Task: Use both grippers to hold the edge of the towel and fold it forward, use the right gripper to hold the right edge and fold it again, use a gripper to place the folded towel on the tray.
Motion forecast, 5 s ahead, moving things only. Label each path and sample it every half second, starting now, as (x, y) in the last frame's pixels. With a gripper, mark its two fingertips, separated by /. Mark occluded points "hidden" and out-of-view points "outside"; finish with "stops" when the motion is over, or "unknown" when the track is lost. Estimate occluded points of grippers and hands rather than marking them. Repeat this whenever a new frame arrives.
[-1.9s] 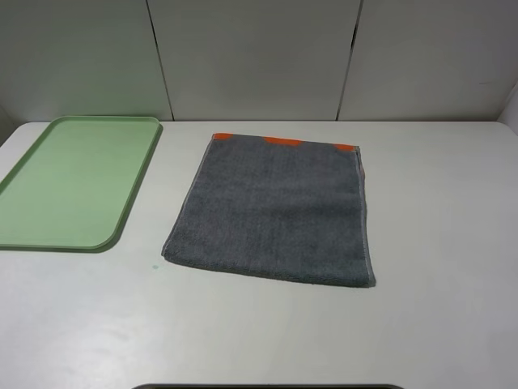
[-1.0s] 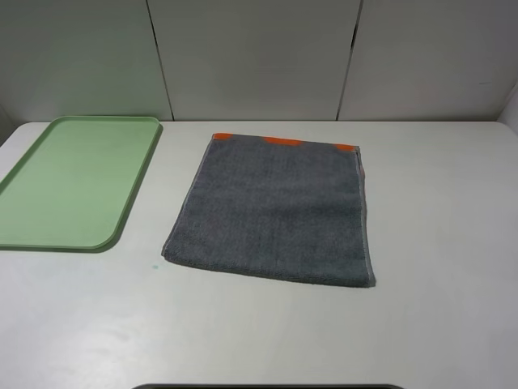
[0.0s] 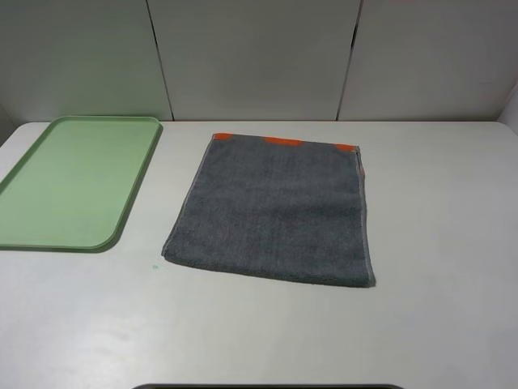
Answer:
left gripper: outside outside outside outside outside (100, 262)/(99, 171) (134, 266)/(148, 187) (161, 272)/(176, 202) (178, 269)/(194, 206) (185, 270)/(204, 209) (188, 268)/(208, 208)
right gripper: outside outside (509, 222)/(516, 134) (475, 217)/(516, 126) (459, 218)/(501, 129) (449, 222)/(490, 134) (449, 223)/(490, 135) (449, 223)/(489, 135) (448, 223)/(488, 136) (449, 238)/(487, 151) (439, 258)/(472, 171)

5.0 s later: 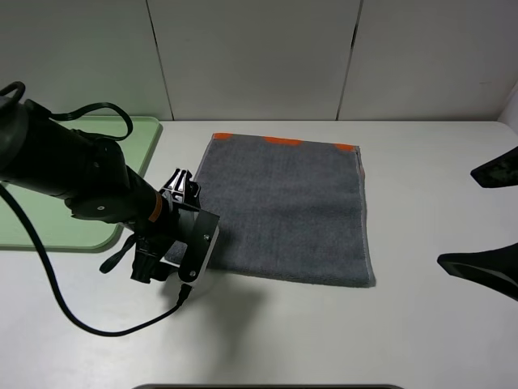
left gripper: (189, 268)/(208, 207) (189, 268)/(208, 207) (189, 268)/(208, 207) (189, 268)/(208, 207) (188, 267)/(206, 210) (187, 259)/(200, 218) (185, 252)/(193, 227) (186, 245)/(189, 234) (186, 242)/(188, 237) (184, 239)/(186, 234) (177, 228)/(178, 222)
right gripper: (438, 259)/(471, 173) (401, 255)/(425, 181) (367, 274)/(384, 216) (355, 279)/(371, 223) (345, 283)/(359, 229) (339, 283)/(354, 232) (334, 284)/(349, 234) (333, 278)/(345, 244) (339, 266)/(340, 260) stops

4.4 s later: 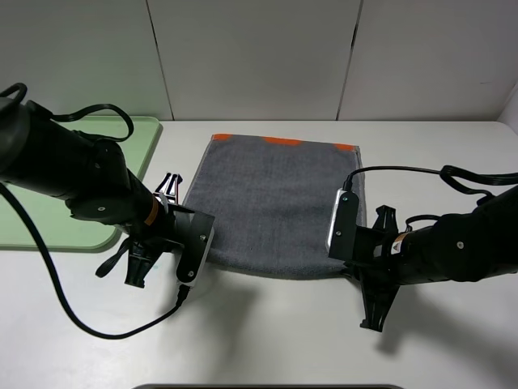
gray towel with orange pattern: (274, 209) (271, 207) (268, 205) (265, 203) (261, 199) (259, 200) (256, 197) (259, 193) (265, 194) (266, 195) (268, 199)
left gripper: (186, 242)/(188, 237) (179, 231)/(180, 226) (171, 219)/(173, 214) (164, 208)/(165, 202) (149, 205)/(150, 199) (145, 196)/(146, 191) (146, 175)/(147, 169) (160, 164)/(161, 158) (176, 164)/(176, 158) (177, 165)/(177, 158) (183, 180)/(182, 146)
right gripper: (340, 268)/(342, 263) (340, 265)/(342, 259) (341, 262)/(343, 256) (342, 259)/(343, 253) (354, 224)/(356, 218) (359, 189)/(360, 183) (348, 169)/(348, 163) (337, 153)/(337, 147) (341, 161)/(341, 156) (340, 160)/(339, 153) (350, 169)/(329, 158)

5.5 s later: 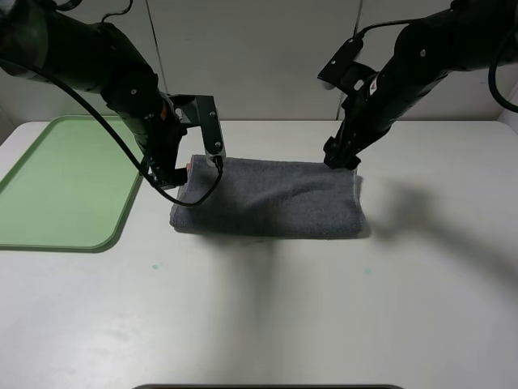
left gripper: (185, 180)/(184, 144) (185, 160)/(159, 159) (184, 155)/(160, 153) (183, 152)/(161, 148) (183, 152)/(161, 148) (183, 152)/(161, 148) (182, 154)/(159, 150) (187, 156)/(152, 145) (194, 158)/(144, 139) (201, 165)/(140, 142) (207, 182)/(149, 168)
right gripper: (348, 168)/(326, 157) (337, 174)/(329, 149) (374, 148)/(372, 111) (403, 126)/(407, 81) outside outside outside outside outside outside outside

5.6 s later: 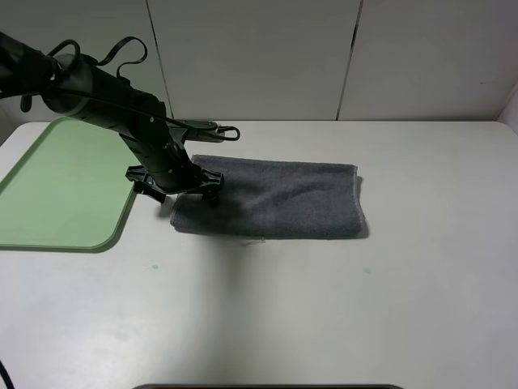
gray towel with orange pattern: (268, 199) (265, 196) (261, 196) (243, 198) (216, 202) (190, 205) (207, 215) (226, 223) (236, 220) (240, 217) (240, 216)
left gripper: (215, 204)/(161, 202) (206, 197)/(185, 197) (200, 195)/(193, 195) (184, 190)/(176, 190) (158, 180)/(150, 179) (134, 171)/(126, 170) (177, 186)/(169, 185) (213, 207)/(205, 205) (236, 190)/(228, 190) (269, 195)/(213, 185) (277, 195)/(214, 186)

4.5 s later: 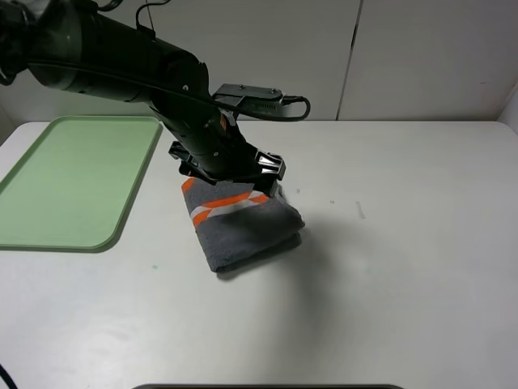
gray towel with orange pattern: (240, 216) (240, 216) (240, 216) (240, 216) (240, 216) (240, 216) (235, 219) (227, 223) (219, 228) (180, 207) (122, 188)
left gripper: (270, 195)/(213, 185) (277, 196)/(213, 186) (259, 207)/(195, 207) (217, 220)/(154, 230) (218, 226)/(159, 237) (229, 216)/(174, 226) (225, 213)/(182, 220) (214, 215)/(187, 220) (203, 218)/(191, 220) (170, 188)/(163, 188) (116, 166)/(109, 166)

